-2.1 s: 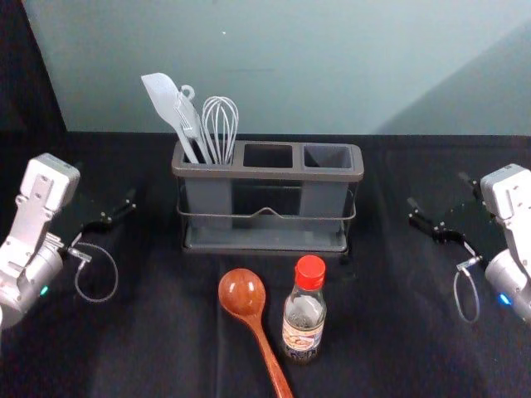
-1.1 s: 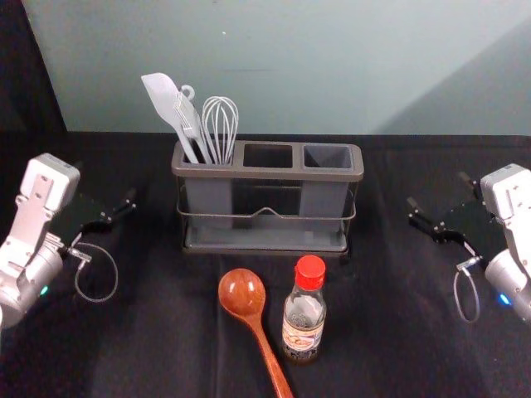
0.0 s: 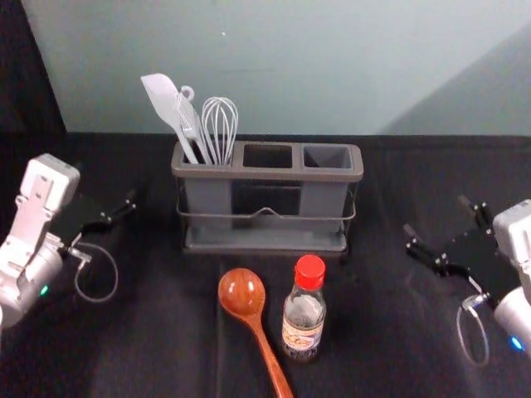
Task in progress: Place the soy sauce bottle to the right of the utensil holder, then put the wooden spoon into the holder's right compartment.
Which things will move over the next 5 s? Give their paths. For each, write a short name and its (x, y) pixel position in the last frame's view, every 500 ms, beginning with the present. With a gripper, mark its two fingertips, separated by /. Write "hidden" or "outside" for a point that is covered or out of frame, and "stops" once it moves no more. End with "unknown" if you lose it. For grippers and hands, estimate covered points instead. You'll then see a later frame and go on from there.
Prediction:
soy sauce bottle with red cap: (304, 312) (304, 312) (304, 312) (304, 312) (304, 312) (304, 312) (344, 291) (393, 265) (396, 232) (395, 206) (387, 200)
robot's right gripper: (412, 232)/(463, 203) (407, 264)/(459, 230) (364, 308)/(413, 266) (315, 309)/(363, 265) (283, 295)/(331, 253) (283, 279)/(313, 254) (307, 266)/(326, 250) (387, 226)/(407, 214) (405, 181)/(424, 172) (395, 161)/(413, 154) (387, 156)/(404, 149)

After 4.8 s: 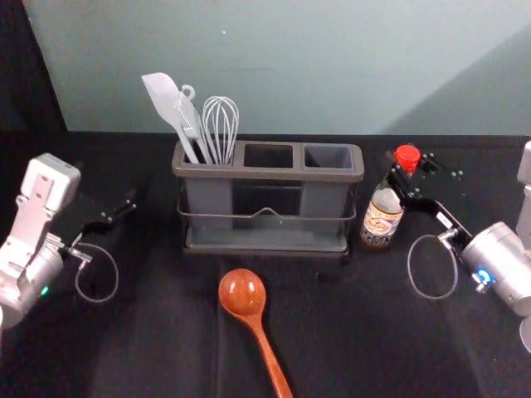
robot's right gripper: (390, 157)/(407, 150) (386, 158)/(403, 151) (396, 141)/(437, 125) (364, 164)/(411, 140) (279, 254)/(322, 221) (260, 281)/(301, 247) (261, 279)/(302, 245) (252, 286)/(295, 252) (246, 295)/(291, 268) (228, 300)/(274, 272) (217, 305)/(262, 277)

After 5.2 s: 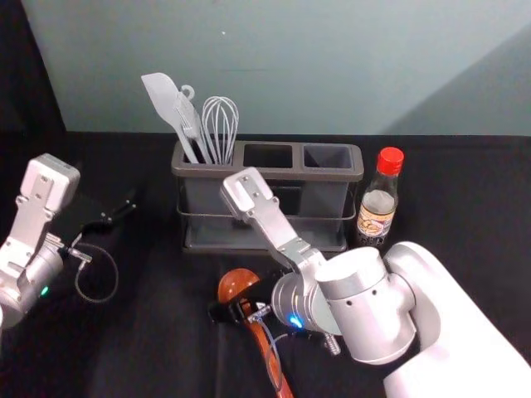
wooden spoon: (255, 323) (255, 323) (255, 323) (257, 322) (278, 312) (303, 286) (322, 252) (325, 249) (330, 203) (336, 158) (341, 99)
robot's right gripper: (216, 308)/(261, 279) (217, 306)/(262, 277) (216, 306)/(261, 278) (221, 301)/(259, 278) (240, 293)/(279, 270) (274, 253)/(317, 229) (290, 222)/(336, 195) (293, 221)/(338, 192) (292, 221)/(338, 192) (298, 146)/(347, 116) (309, 62)/(362, 27)

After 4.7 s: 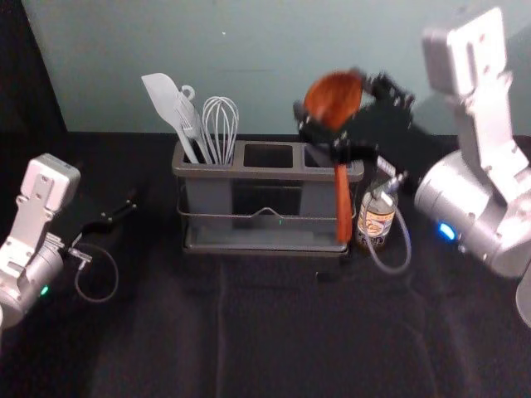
wooden spoon: (338, 139) (343, 73) (338, 36) (322, 64) (316, 113) (317, 123) (319, 134) (320, 144) (321, 146) (314, 154) (315, 153)
robot's right gripper: (304, 105)/(355, 72) (310, 39)/(362, 4) (307, 8)/outside (292, 38)/(337, 10) (288, 86)/(330, 60) (289, 101)/(330, 75) (292, 108)/(333, 84) (294, 116)/(335, 92) (295, 117)/(336, 93) (293, 114)/(343, 87) (309, 81)/(364, 50)

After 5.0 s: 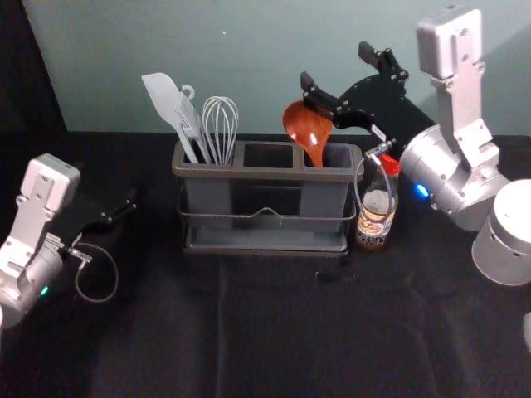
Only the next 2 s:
robot's right gripper: (309, 81)/(364, 50) (377, 41)/(440, 11) (433, 82)/(490, 62) (415, 158)/(465, 145) (412, 162)/(461, 150)

